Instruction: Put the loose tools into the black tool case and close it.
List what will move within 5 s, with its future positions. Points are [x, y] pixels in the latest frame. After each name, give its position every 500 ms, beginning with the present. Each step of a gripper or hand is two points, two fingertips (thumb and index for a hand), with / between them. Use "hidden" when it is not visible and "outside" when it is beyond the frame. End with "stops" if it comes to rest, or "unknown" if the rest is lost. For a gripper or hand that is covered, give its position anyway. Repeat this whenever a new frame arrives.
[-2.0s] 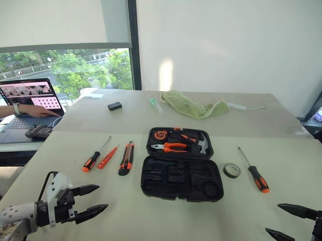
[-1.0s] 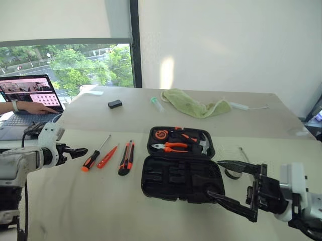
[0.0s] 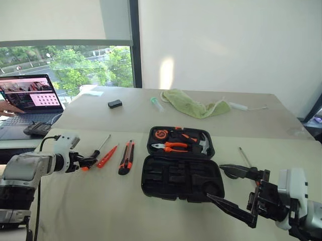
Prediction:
black and orange screwdriver: [94, 156] [129, 156] [172, 157] [171, 160] [170, 162] stops
left gripper: [95, 158]/[97, 161] [123, 157]/[123, 160] [160, 155]/[159, 159] [162, 158]/[161, 163] [164, 160]/[163, 164] [167, 159]/[166, 162] [170, 157]/[170, 161] [172, 160]/[171, 163] [170, 162]/[169, 166] [171, 158]/[172, 169] [172, 153]/[176, 174]
right gripper: [219, 166]/[207, 195] [234, 172]/[220, 199] [252, 178]/[237, 203] [259, 182]/[241, 206] [262, 182]/[243, 207] [260, 178]/[239, 201] [257, 175]/[236, 195] [254, 173]/[234, 192] [247, 179]/[230, 200] [250, 177]/[240, 192] [254, 174]/[251, 180]
human hand: [15, 115]/[25, 112] outside outside outside [4, 127]/[9, 123] [5, 128]/[11, 124] [5, 129]/[12, 125] outside outside outside outside

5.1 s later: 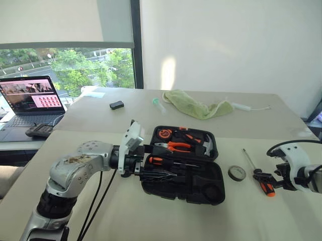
black and orange screwdriver: [261, 176] [263, 175] [196, 162] [193, 166] [192, 169] [193, 169] [194, 170] [197, 171] [196, 172] [195, 172] [194, 173]
left gripper: [172, 152]/[177, 175] [170, 145]/[180, 166] [141, 152]/[146, 171] [136, 152]/[141, 171] [136, 154]/[141, 173] [135, 154]/[141, 174] [135, 155]/[141, 174] [135, 155]/[141, 174] [134, 155]/[140, 175] [132, 156]/[139, 175] [130, 157]/[138, 176]
right gripper: [255, 173]/[253, 177] [260, 174]/[258, 178] [200, 160]/[198, 164] [196, 165]/[194, 169] [196, 167]/[194, 171] [196, 167]/[194, 171] [197, 168]/[195, 172] [201, 169]/[198, 174] [202, 169]/[200, 175] [198, 169]/[196, 175] [194, 169]/[192, 175]

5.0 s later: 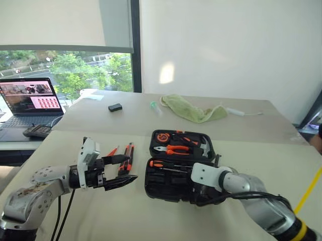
orange voltage tester pen: [109, 157] [108, 157] [115, 158] [135, 161] [155, 163] [167, 173] [168, 174] stops
left gripper: [130, 157]/[138, 176] [122, 148]/[133, 161] [121, 144]/[133, 152] [134, 153]/[140, 160] [147, 162]/[147, 167] [157, 171]/[155, 176] [159, 172]/[157, 176] [159, 172]/[158, 176] [160, 169]/[160, 175] [162, 160]/[166, 168] [167, 168]/[167, 171]
right gripper: [194, 169]/[192, 175] [189, 155]/[187, 160] [192, 147]/[187, 155] [209, 157]/[200, 172] [226, 166]/[214, 188] [239, 174]/[225, 200] [243, 176]/[228, 203] [241, 177]/[228, 206] [242, 176]/[232, 206] [241, 176]/[232, 206] [241, 175]/[230, 205]

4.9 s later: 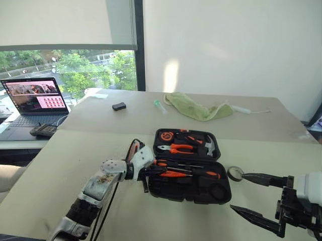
orange and black utility knife: [129, 159] [129, 159] [130, 159] [140, 152] [162, 158] [173, 176] [176, 188] stops
left gripper: [167, 168]/[167, 171] [167, 169]/[167, 172] [140, 162]/[141, 167] [139, 153]/[144, 159] [154, 156]/[155, 166] [160, 174]/[159, 181] [159, 184]/[158, 190] [179, 174]/[181, 183] [176, 183]/[175, 187] [172, 164]/[174, 172] [167, 158]/[173, 181]
right gripper: [241, 175]/[230, 205] [242, 174]/[230, 203] [236, 170]/[225, 197] [236, 171]/[226, 198] [242, 174]/[233, 202] [251, 178]/[243, 208] [256, 179]/[249, 211] [248, 177]/[241, 208] [247, 178]/[236, 204] [249, 163]/[237, 183] [242, 165]/[236, 183]

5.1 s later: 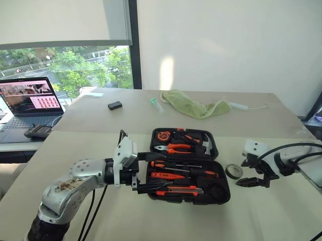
black and orange screwdriver: [172, 165] [172, 165] [172, 165] [172, 164] [172, 163] [171, 163] [170, 162] [168, 161] [162, 153] [161, 161] hidden
black and orange screwdriver: [194, 172] [194, 172] [194, 172] [194, 172] [195, 170] [194, 170] [192, 169] [191, 168] [182, 163] [182, 171] hidden
orange voltage tester pen: [169, 176] [169, 176] [169, 176] [169, 175] [169, 174] [169, 174] [167, 172] [166, 171] [157, 163] [155, 171] hidden
orange and black utility knife: [176, 190] [176, 190] [176, 190] [176, 189] [177, 188] [176, 187] [175, 186] [173, 184] [163, 177] [160, 186] hidden
roll of black tape: [233, 171] [227, 178] [219, 187] [219, 189] [219, 188] [216, 187] [214, 186] [213, 185] [201, 181] [201, 191] hidden
black tool case: [186, 167] [186, 167] [186, 167] [186, 167] [186, 165] [186, 165] [184, 163] [183, 161] [176, 151] [175, 171] [175, 192]
left gripper: [167, 157]/[173, 183] [160, 157]/[167, 183] [155, 158]/[162, 182] [152, 158]/[160, 182] [150, 152]/[161, 174] [150, 144]/[161, 159] [153, 142]/[158, 153] [155, 141]/[155, 147] [144, 130]/[144, 134] [132, 142]/[134, 147] [120, 145]/[127, 152]
right gripper: [241, 165]/[235, 183] [231, 173]/[226, 189] [220, 183]/[216, 197] [217, 186]/[213, 205] [213, 171]/[212, 195] [207, 150]/[208, 166] [207, 148]/[207, 158] [207, 145]/[206, 149] [210, 141]/[208, 144] [219, 165]/[215, 171] [223, 202]/[217, 212]

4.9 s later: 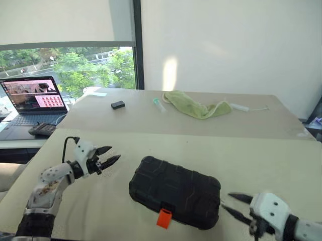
black tool case: [175, 192] [173, 192] [167, 161] [164, 158] [164, 158] [163, 158] [163, 158] [163, 157] [162, 157] stops
left gripper: [112, 147]/[121, 155] [151, 138]/[152, 140] [151, 135]/[152, 137] [149, 142]/[153, 153] [152, 154]/[155, 173] [152, 154]/[155, 173] [152, 154]/[155, 174] [151, 155]/[156, 174] [149, 156]/[157, 175] [150, 157]/[157, 176] [151, 159]/[158, 178]
right gripper: [228, 194]/[221, 205] [201, 235]/[200, 239] [201, 164]/[199, 167] [199, 164]/[193, 170] [190, 171]/[180, 178] [186, 168]/[177, 175] [184, 169]/[176, 174] [183, 167]/[176, 172] [181, 164]/[175, 168] [183, 164]/[179, 168] [186, 165]/[185, 168]

